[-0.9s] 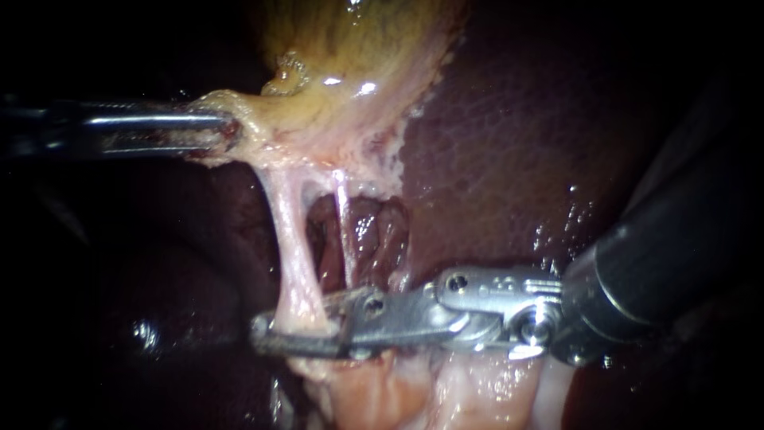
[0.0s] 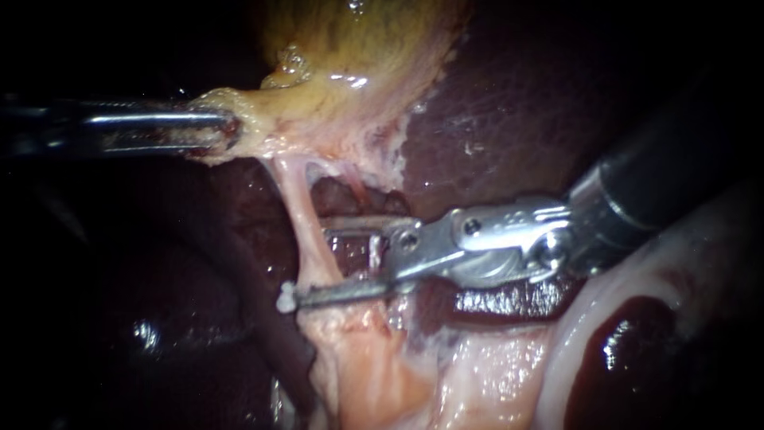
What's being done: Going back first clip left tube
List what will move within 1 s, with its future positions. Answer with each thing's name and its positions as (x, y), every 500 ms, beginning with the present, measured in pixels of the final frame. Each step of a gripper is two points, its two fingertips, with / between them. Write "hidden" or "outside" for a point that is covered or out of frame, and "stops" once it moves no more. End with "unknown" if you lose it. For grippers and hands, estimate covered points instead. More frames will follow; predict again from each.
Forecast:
left gripper: (238, 122)/(233, 142) (235, 123)/(230, 143) (257, 125)/(251, 146)
right gripper: (298, 227)/(296, 300) (424, 223)/(425, 303) (458, 208)/(462, 287)

